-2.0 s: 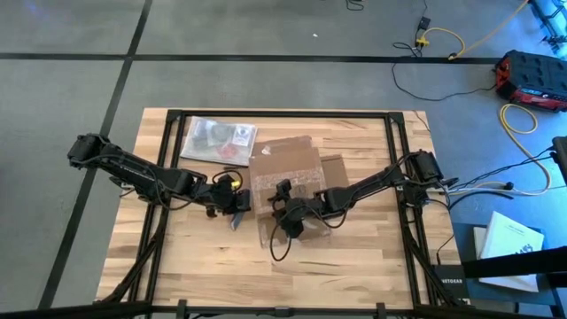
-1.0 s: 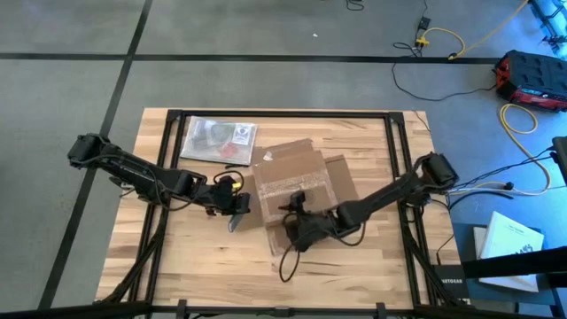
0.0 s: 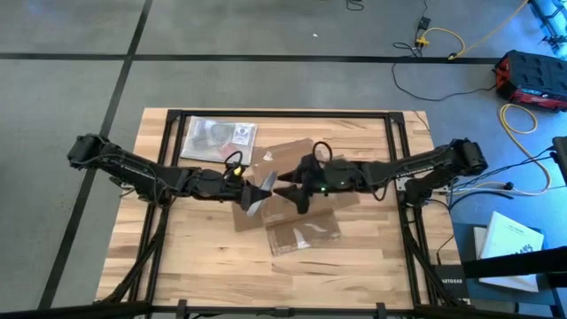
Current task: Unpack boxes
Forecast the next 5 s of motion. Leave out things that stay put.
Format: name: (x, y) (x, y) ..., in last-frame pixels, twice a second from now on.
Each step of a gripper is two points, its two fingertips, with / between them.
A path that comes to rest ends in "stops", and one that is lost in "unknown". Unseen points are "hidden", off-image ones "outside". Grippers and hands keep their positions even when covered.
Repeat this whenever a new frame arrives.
gray utility knife: (262, 193) (262, 182) (263, 182) (264, 182) (264, 183) (263, 183) (263, 183) (264, 183) (266, 182) (269, 182) (272, 181)
robot's left gripper: (270, 192)/(271, 193) (273, 183)/(273, 184) (273, 184)/(273, 186) (273, 185)/(273, 187) (273, 181)/(274, 183) (273, 182)/(274, 183) (273, 182)/(274, 183) (273, 180)/(274, 181) (273, 180)/(274, 181) (274, 179)/(274, 181) (281, 179)/(282, 180)
robot's right gripper: (273, 190)/(277, 178) (272, 186)/(272, 179) (271, 181)/(271, 174) (272, 189)/(271, 181) (271, 187)/(274, 179) (274, 185)/(276, 176) (276, 179)/(276, 171) (271, 177)/(271, 170) (268, 173)/(269, 166) stops

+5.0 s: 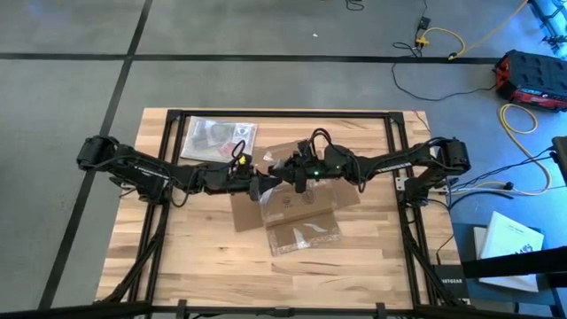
gray utility knife: (272, 181) (272, 181) (275, 174) (290, 153) (315, 143) hidden hidden hidden (364, 136) (364, 139) (363, 145)
robot's left gripper: (281, 179)/(282, 180) (281, 178)/(282, 179) (280, 179)/(282, 184) (277, 191)/(280, 198) (276, 193)/(279, 201) (277, 195)/(279, 204) (277, 192)/(279, 201) (276, 182)/(279, 189) stops
robot's right gripper: (268, 171)/(268, 168) (268, 172)/(268, 170) (269, 166)/(269, 164) (282, 146)/(283, 144) (309, 132)/(311, 129) (329, 135)/(331, 132) (340, 132)/(341, 129) (345, 135)/(346, 132) (349, 129)/(350, 126) (352, 135)/(354, 133) (356, 137)/(358, 136)

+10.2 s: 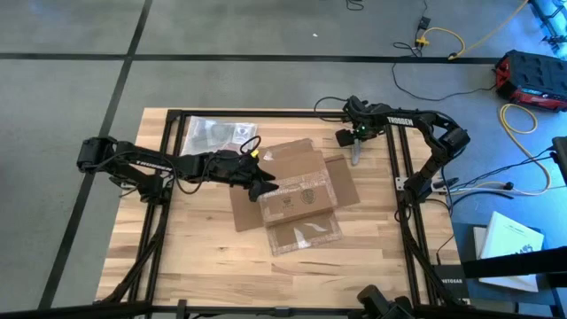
robot's left gripper: (276, 178)/(279, 186) (276, 178)/(279, 186) (276, 178)/(279, 186) (275, 179)/(278, 187) (268, 185)/(270, 196) (270, 201)/(271, 214) (273, 205)/(275, 217) stops
robot's right gripper: (350, 141)/(362, 138) (349, 146)/(360, 144) (347, 152)/(359, 148) (342, 150)/(353, 145) (310, 155)/(317, 146) (306, 182)/(306, 178) (307, 178)/(307, 178) (309, 187)/(309, 187) (304, 184)/(304, 184) (312, 162)/(312, 162) (319, 178)/(319, 178)

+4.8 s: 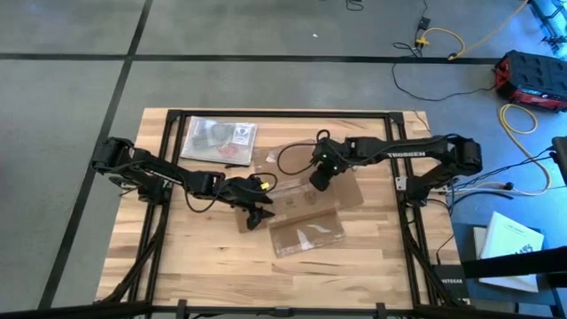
robot's left gripper: (272, 205)/(274, 216) (272, 205)/(274, 217) (275, 199)/(277, 211) (274, 170)/(278, 181) (275, 166)/(278, 178) (278, 169)/(278, 169) (277, 169)/(277, 169) (279, 181)/(279, 181) stops
robot's right gripper: (318, 177)/(318, 177) (311, 168)/(311, 168) (307, 172)/(311, 165) (309, 184)/(310, 171) (310, 183)/(311, 173) (310, 182)/(311, 173) (310, 182)/(311, 173) (315, 188)/(315, 177) (316, 191)/(315, 181) (315, 192)/(314, 181) (314, 199)/(313, 189)

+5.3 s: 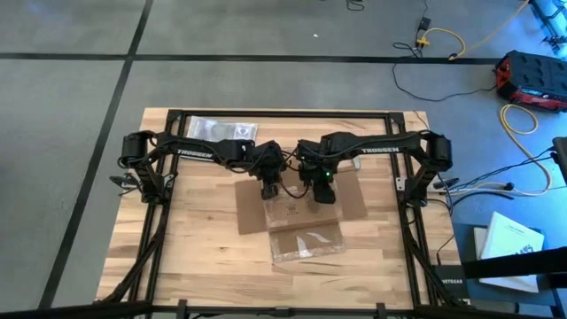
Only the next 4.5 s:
brown cardboard box: (301, 205) (301, 207) (300, 209) (300, 209) (297, 214) (294, 219) (291, 223) (289, 223) (285, 220) (283, 219)
robot's right gripper: (315, 202)/(314, 193) (318, 206)/(317, 197) (320, 213)/(319, 207) (307, 208)/(305, 198) (308, 218)/(306, 208) (309, 226)/(308, 218) (311, 231)/(311, 224) (306, 232)/(306, 226) (301, 242)/(298, 237) (287, 230)/(287, 220)

